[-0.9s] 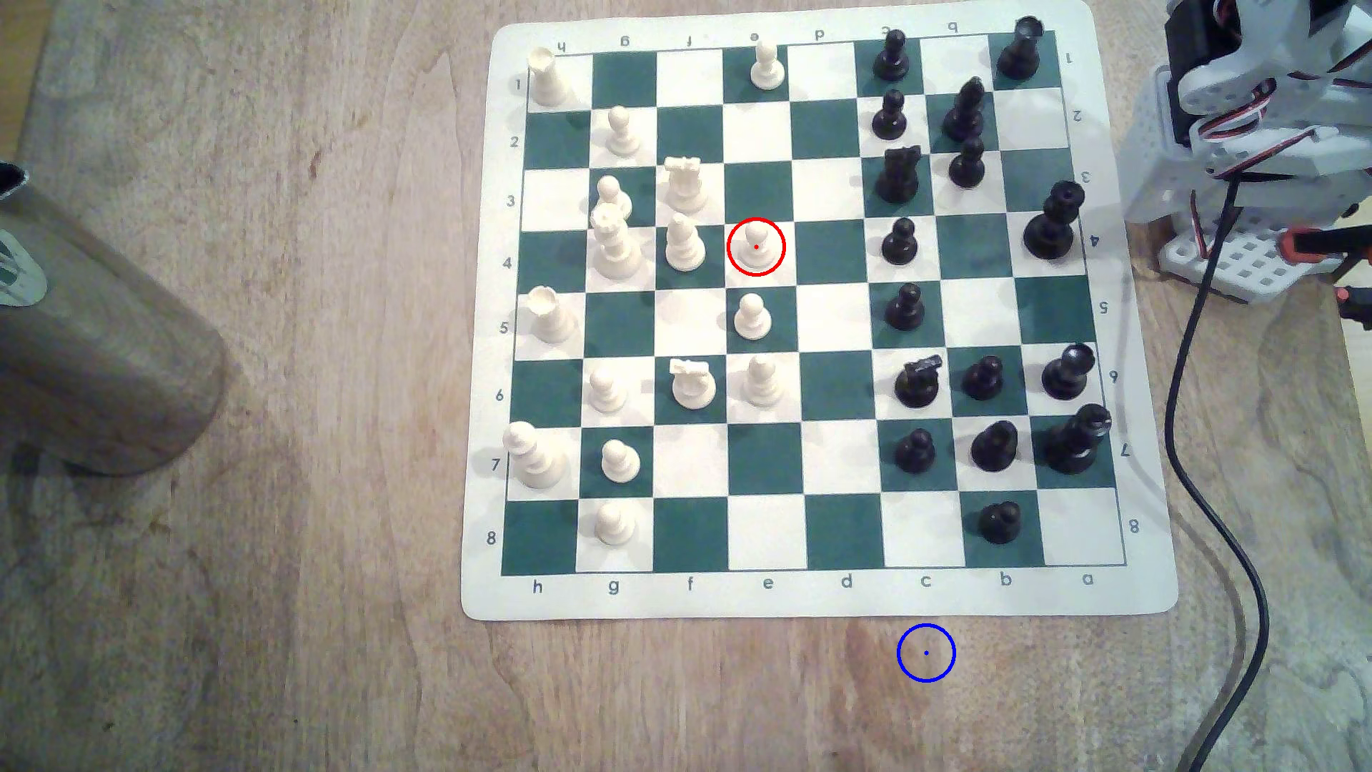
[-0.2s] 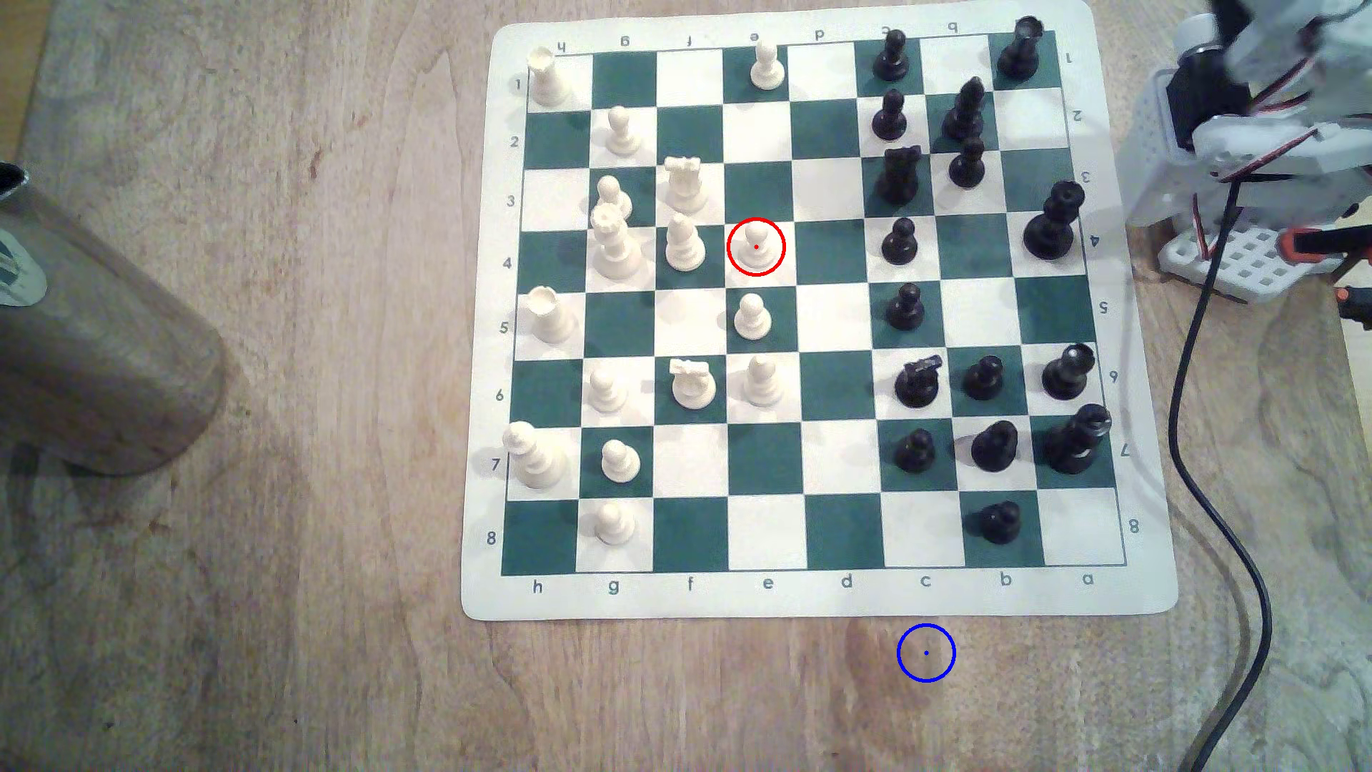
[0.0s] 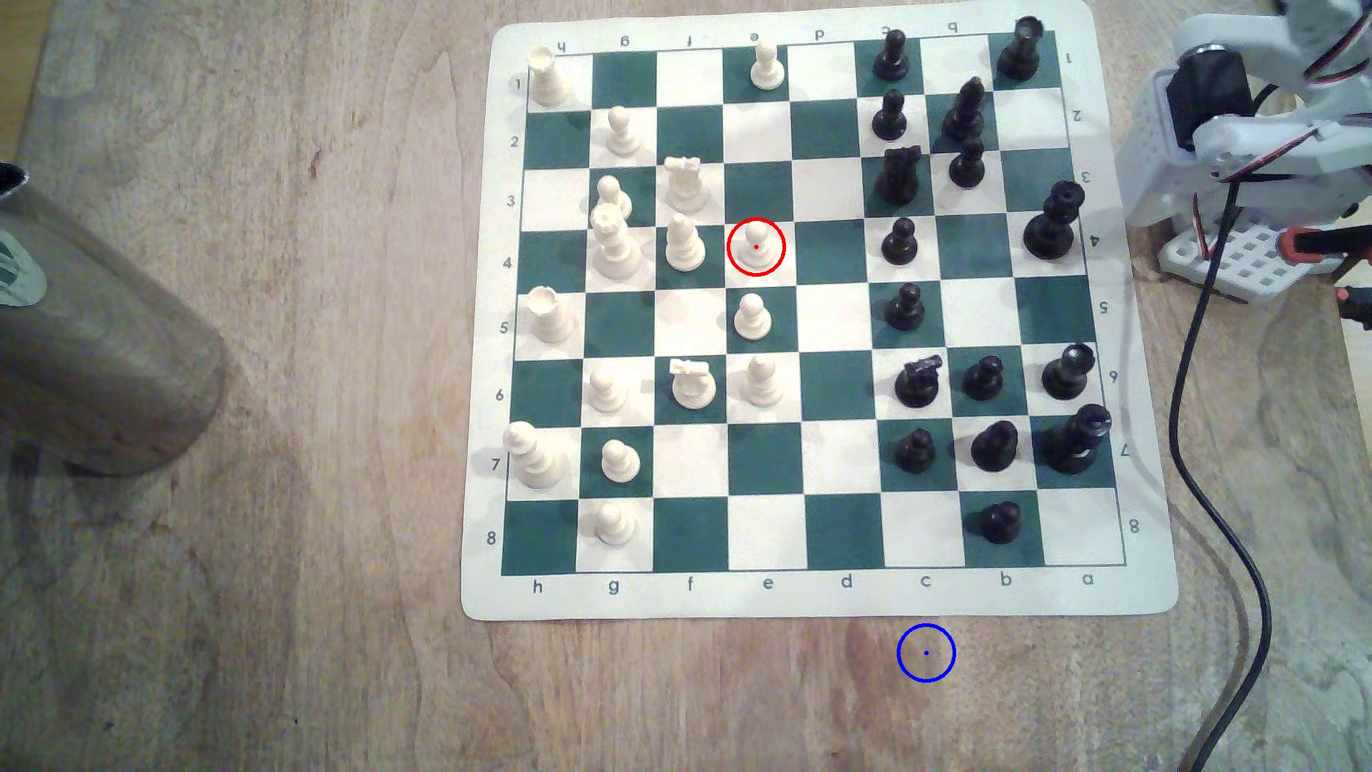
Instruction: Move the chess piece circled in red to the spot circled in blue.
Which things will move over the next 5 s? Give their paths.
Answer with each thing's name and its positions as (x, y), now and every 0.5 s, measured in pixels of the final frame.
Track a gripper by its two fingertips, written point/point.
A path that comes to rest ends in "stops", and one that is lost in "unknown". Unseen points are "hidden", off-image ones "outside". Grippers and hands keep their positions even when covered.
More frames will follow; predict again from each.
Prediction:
white pawn: (757, 247) (757, 247) (757, 247) (757, 247) (757, 247) (757, 247) (757, 247) (757, 247) (757, 240) (838, 377) (913, 519)
gripper: outside outside (824, 34)/(828, 75) (779, 133)/(780, 164) (765, 196)/(764, 222) (743, 209)/(740, 236) (738, 224)/(735, 245) (736, 233)/(735, 250) (746, 228)/(745, 238) (809, 290)/(812, 301) (902, 522)/(912, 532)

